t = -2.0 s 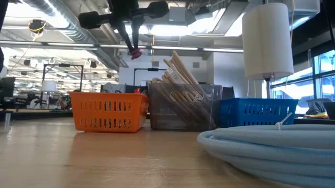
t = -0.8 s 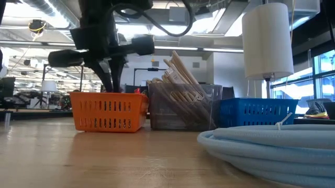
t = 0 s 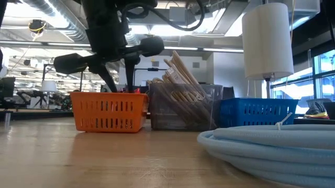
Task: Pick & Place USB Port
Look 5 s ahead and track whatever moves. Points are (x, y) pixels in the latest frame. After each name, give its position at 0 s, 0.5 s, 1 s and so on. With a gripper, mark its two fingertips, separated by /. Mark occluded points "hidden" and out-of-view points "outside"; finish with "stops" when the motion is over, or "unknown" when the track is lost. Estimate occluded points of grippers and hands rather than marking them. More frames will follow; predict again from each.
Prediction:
light blue coiled cable: (277, 153) (277, 153) (277, 153) (277, 153) (277, 153) (277, 153) (277, 153) (268, 136) (245, 94) (222, 51) (188, 16)
robot's left gripper: (129, 98)/(120, 100) (140, 68)/(125, 74) outside outside outside outside outside outside outside outside outside
robot's right gripper: outside outside outside outside outside (268, 43)/(273, 49) (274, 88)/(281, 90) (286, 121)/(291, 119) (329, 156)/(329, 153) (252, 48)/(254, 48) (196, 32)/(198, 33)

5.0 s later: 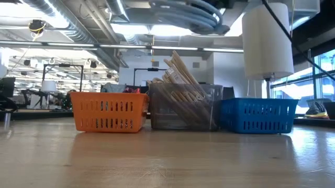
light blue coiled cable: (188, 16) (178, 50) (185, 78) (188, 76) (191, 75) stops
robot's right gripper: (196, 32)/(198, 33) (184, 61)/(186, 61) (190, 88)/(191, 88) (187, 73)/(196, 73) (205, 37)/(215, 40) outside outside outside outside outside outside

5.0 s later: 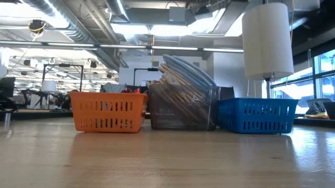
black coiled cable: hidden (260, 16) hidden hidden hidden hidden hidden (260, 106) stops
robot's right gripper: outside (269, 7)/(270, 7) (252, 36)/(253, 37) (245, 97)/(247, 97) (249, 121)/(251, 121) (244, 89)/(254, 90) outside outside outside outside (248, 33)/(248, 33)

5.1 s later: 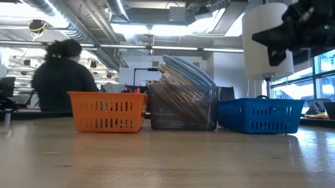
robot's left gripper: outside outside outside outside outside outside outside outside outside (79, 16)/(66, 7) (80, 36)/(67, 29)
robot's right gripper: (251, 36)/(251, 36) (263, 52)/(263, 52) (266, 41)/(265, 43) stops

